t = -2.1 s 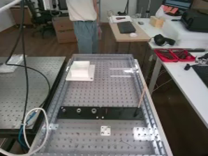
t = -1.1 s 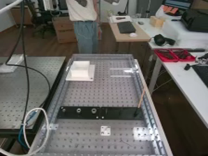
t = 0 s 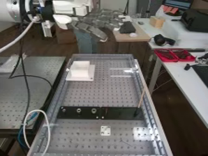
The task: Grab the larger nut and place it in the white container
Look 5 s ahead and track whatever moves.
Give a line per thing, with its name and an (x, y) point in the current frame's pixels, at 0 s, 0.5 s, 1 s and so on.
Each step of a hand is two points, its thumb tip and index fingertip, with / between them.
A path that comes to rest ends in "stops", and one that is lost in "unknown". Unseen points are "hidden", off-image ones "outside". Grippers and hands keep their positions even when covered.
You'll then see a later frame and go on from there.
five-fingered robot hand: (106, 25)/(125, 17) (94, 51)/(113, 46) (82, 80)/(99, 79) (72, 100)/(84, 107) (71, 106)/(80, 112) (75, 107)/(81, 110) (77, 108)/(83, 110) (77, 109)/(84, 109) stops
human hand in black glove on the left: outside (86, 5)/(91, 7) (84, 16)/(88, 18) (83, 22)/(86, 25) (84, 25)/(87, 28) (85, 25)/(87, 28) (85, 26)/(88, 28) stops

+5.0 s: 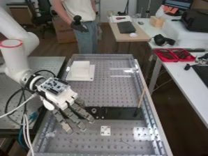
five-fingered robot hand: (76, 109)/(83, 108) (77, 109)/(83, 109) (77, 110)/(84, 109) (77, 110)/(83, 110) (77, 110)/(83, 110) (77, 110)/(83, 110) (77, 110)/(82, 110) (77, 108)/(83, 108) (79, 97)/(85, 96) (82, 78)/(88, 77) (83, 71)/(89, 69)
human hand in black glove on the left: (85, 27)/(87, 30) (85, 28)/(87, 30) (85, 28)/(88, 30) (85, 28)/(88, 31) (85, 28)/(88, 31) (85, 28)/(88, 31) (86, 29)/(88, 31) (86, 27)/(88, 30) (86, 22)/(89, 25) (86, 17)/(90, 19) (86, 16)/(89, 18)

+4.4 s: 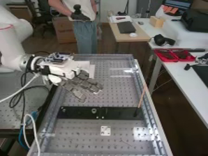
five-fingered robot hand: (81, 80)/(87, 78) (83, 72)/(89, 70) (84, 64)/(90, 63) (85, 59)/(90, 57) (83, 64)/(88, 62) (83, 63)/(96, 58) (88, 56)/(105, 50) (92, 50)/(110, 44) (94, 52)/(114, 47) (98, 50)/(118, 46) (101, 51)/(121, 45)
human hand in black glove on the left: (86, 17)/(90, 19) (86, 16)/(89, 18) (86, 15)/(89, 17) (85, 15)/(88, 17) (85, 18)/(88, 19) (85, 15)/(89, 17) (87, 5)/(92, 6) (88, 0)/(94, 1) (91, 0)/(96, 1) stops
bare human hand on the right: outside outside outside outside outside outside (109, 26)/(113, 27) (119, 28)/(125, 27) (120, 29)/(125, 27) (103, 30)/(105, 32) outside

